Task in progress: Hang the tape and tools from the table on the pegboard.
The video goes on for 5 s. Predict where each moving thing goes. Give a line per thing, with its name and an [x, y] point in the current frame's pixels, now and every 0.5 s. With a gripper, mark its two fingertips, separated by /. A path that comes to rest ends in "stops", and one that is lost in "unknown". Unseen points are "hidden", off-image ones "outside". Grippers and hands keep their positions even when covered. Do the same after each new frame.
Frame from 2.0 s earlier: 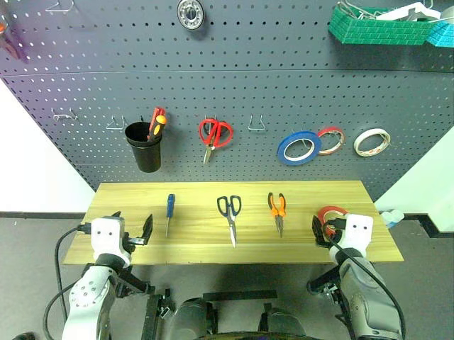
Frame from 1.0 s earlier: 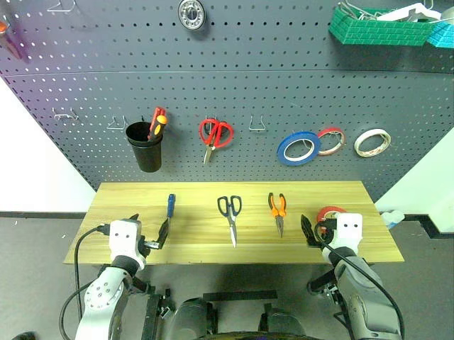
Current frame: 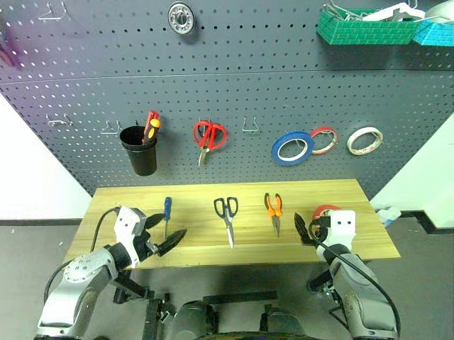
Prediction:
wide red tape roll: [330, 220] [327, 220] [327, 220] [326, 219] [323, 216] [322, 210] [321, 207] [323, 206] stops
orange-handled pliers: [275, 213] [272, 213] [272, 213] [271, 213] [268, 211] [267, 205] [266, 203] stops
blue-handled scissors: [228, 220] [226, 220] [226, 220] [225, 219] [222, 219] [220, 214] [219, 212] stops
blue tape roll: [293, 148] [291, 149] [291, 148] [289, 147] [284, 146] [284, 139] [284, 136] [286, 135] stops
left gripper: [165, 214]/[187, 229] [162, 216]/[179, 231] [154, 222]/[169, 246] [156, 215]/[171, 242] [158, 212]/[174, 238] [159, 215]/[174, 242] [157, 217]/[172, 243] [158, 214]/[175, 241] [158, 212]/[175, 239] [157, 210]/[175, 237] [159, 208]/[177, 234]
right gripper: [295, 212]/[328, 210] [296, 212]/[328, 210] [297, 212]/[329, 210] [295, 214]/[327, 210] [301, 217]/[328, 208] [309, 212]/[331, 200] [302, 217]/[319, 200] [303, 216]/[318, 199] [305, 217]/[317, 199] [308, 215]/[316, 200] [310, 210]/[314, 203]

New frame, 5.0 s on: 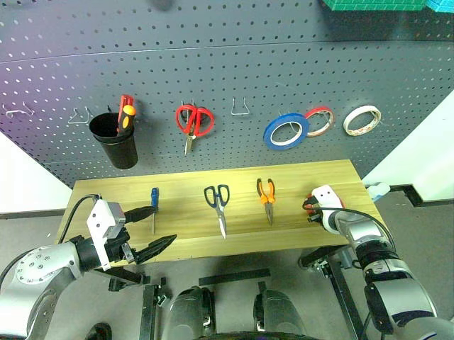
wide red tape roll: [326, 205] [325, 200] [342, 178] [354, 165] [339, 138] [328, 131] [320, 136] [314, 138] [313, 138] [311, 140] [316, 138]
blue tape roll: [286, 132] [287, 131] [284, 135] [281, 139] [278, 140] [277, 140] [277, 140] [277, 140] [277, 140] [276, 141] [280, 140]
left gripper: [159, 208]/[177, 234] [161, 202]/[178, 227] [159, 203]/[173, 228] [146, 202]/[160, 227] [143, 201]/[156, 227] [141, 206]/[154, 233] [143, 207]/[154, 236] [144, 209]/[154, 238] [145, 207]/[156, 236] [143, 208]/[157, 235] [136, 210]/[153, 236]
right gripper: [310, 210]/[314, 203] [310, 205]/[315, 202] [323, 186]/[328, 184] [332, 172]/[338, 170] [317, 149]/[324, 146] [308, 143]/[315, 140] [303, 146]/[312, 142] [299, 149]/[319, 144] [290, 161]/[320, 156] [270, 182]/[299, 176] [262, 193]/[286, 186]

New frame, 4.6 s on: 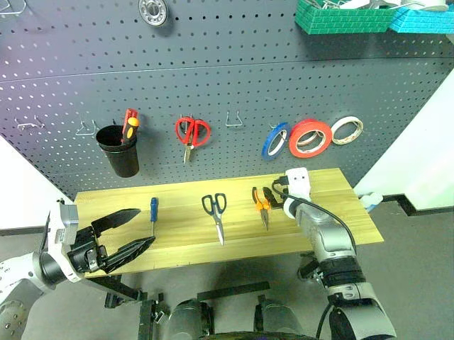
wide red tape roll: [311, 140] [318, 138] [325, 137] [329, 131] [330, 127] [333, 125] [334, 125] [333, 126] [331, 127] [325, 131] [319, 135]
orange-handled pliers: [262, 207] [265, 206] [268, 205] [269, 200] [268, 197] [269, 196] [269, 194] [265, 187] [260, 176] [253, 141] [246, 107]
blue-handled scissors: [216, 216] [219, 214] [221, 212] [221, 208] [221, 205] [221, 204] [221, 204] [221, 204] [219, 205] [218, 208] [216, 211]
blue tape roll: [276, 141] [281, 139] [287, 137] [290, 131] [291, 126] [292, 125] [294, 125] [293, 125] [289, 127] [286, 131] [282, 136]
left gripper: [140, 210]/[155, 237] [135, 210]/[152, 236] [129, 210]/[148, 235] [132, 210]/[150, 237] [135, 210]/[154, 237] [136, 210]/[155, 237] [137, 209]/[155, 236] [138, 201]/[156, 228] [141, 193]/[158, 217] [143, 186]/[161, 210] [144, 179]/[164, 203]
right gripper: [264, 187]/[291, 181] [261, 194]/[285, 187] [258, 201]/[279, 194] [258, 200]/[278, 194] [258, 198]/[276, 193] [261, 196]/[272, 193] [263, 195]/[271, 193] [259, 190]/[269, 187] [251, 178]/[267, 173] [244, 147]/[261, 140] [236, 116]/[255, 108]

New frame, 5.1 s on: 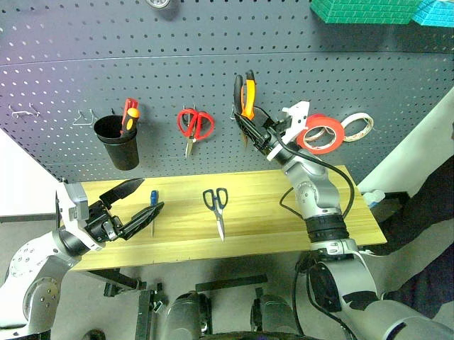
wide red tape roll: [321, 136] [320, 137] [320, 137] [319, 137] [319, 138] [322, 138] [324, 136] [326, 132] [329, 127] stops
orange-handled pliers: [245, 106] [244, 91] [243, 77] [245, 71] [248, 73] [247, 71] [246, 71] [247, 74] [246, 89] [246, 94] [245, 94]
blue tape roll: [284, 136] [283, 137] [283, 137] [283, 137] [283, 138] [286, 138] [287, 137] [289, 132] [291, 127] stops
left gripper: [144, 179]/[165, 203] [145, 183]/[165, 207] [146, 187]/[166, 211] [147, 193]/[166, 217] [146, 199]/[166, 223] [146, 201]/[166, 226] [144, 209]/[164, 235] [145, 214]/[164, 239] [146, 215]/[164, 241] [149, 208]/[168, 234] [155, 197]/[175, 221]
right gripper: [235, 114]/[253, 106] [233, 97]/[253, 91] [232, 79]/[253, 76] [233, 71]/[255, 69] [235, 74]/[256, 71] [234, 72]/[255, 70] [233, 72]/[254, 70] [234, 76]/[255, 74] [234, 87]/[255, 83] [231, 85]/[261, 80] [229, 73]/[262, 67]

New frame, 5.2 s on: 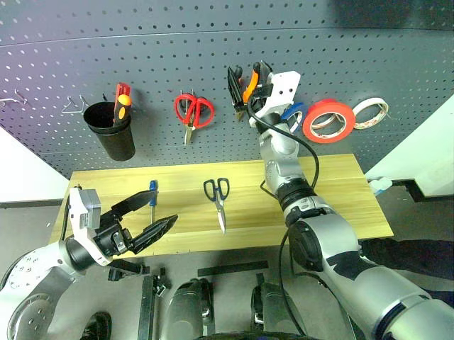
wide red tape roll: [329, 123] [327, 128] [324, 134] [319, 136] [316, 138] [314, 140] [311, 141] [311, 142] [310, 140] [312, 139] [314, 136]
orange-handled pliers: [245, 93] [243, 98] [243, 105] [241, 109] [239, 112] [238, 115] [237, 116] [236, 117] [236, 116] [237, 114] [237, 111]
blue-handled scissors: [219, 203] [219, 206] [219, 210] [217, 212] [216, 214] [217, 215] [217, 216] [216, 217] [217, 216] stops
blue tape roll: [290, 123] [289, 128] [286, 134] [282, 137] [280, 139] [279, 141] [277, 142] [276, 143] [276, 142] [277, 140] [278, 138]
left gripper: [158, 191]/[178, 215] [157, 188]/[175, 212] [160, 184]/[178, 207] [162, 174]/[181, 196] [163, 180]/[184, 198] [168, 202]/[195, 207] [186, 212]/[211, 215] [188, 215]/[212, 218] [194, 218]/[217, 221] [202, 219]/[225, 221] [205, 217]/[227, 219]
right gripper: [228, 67]/[262, 61] [230, 32]/[267, 25] [240, 58]/[275, 47] [235, 109]/[264, 90] [234, 162]/[255, 140] [256, 201]/[266, 171] [275, 226]/[282, 196] [290, 241]/[298, 214] [303, 246]/[310, 221] [306, 247]/[313, 220] [293, 243]/[302, 215]

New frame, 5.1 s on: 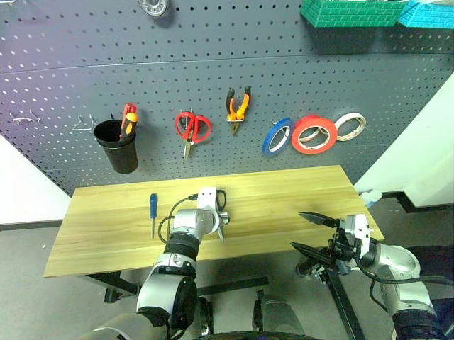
wide red tape roll: [314, 136] [318, 132] [318, 131] [319, 130] [323, 128] [322, 128] [321, 128] [321, 128] [320, 129] stops
orange-handled pliers: [238, 110] [239, 106] [239, 104] [240, 103] [242, 99] [241, 100] [240, 101] [241, 101] [241, 102] stops
blue-handled scissors: [218, 212] [218, 210] [216, 209] [213, 207] [211, 191] [212, 183] [213, 176] [204, 162] [189, 149] [190, 141] [192, 140]
blue tape roll: [278, 137] [281, 133] [281, 132] [282, 131] [284, 129] [284, 129] [283, 129] stops
left gripper: [206, 216]/[228, 218] [208, 213]/[227, 215] [214, 214]/[219, 214] [211, 212]/[215, 212] [207, 195]/[211, 196] [208, 187]/[211, 189] [208, 179]/[211, 181] [198, 165]/[202, 167] [183, 154]/[188, 156] [183, 148]/[188, 149] [187, 146]/[192, 147]
right gripper: [290, 242]/[299, 213] [287, 239]/[297, 210] [282, 230]/[294, 202] [279, 226]/[292, 198] [284, 229]/[296, 202] [289, 227]/[297, 200] [294, 225]/[298, 198] [293, 204]/[302, 179] [302, 202]/[308, 179] [314, 210]/[315, 187] [326, 217]/[326, 193]

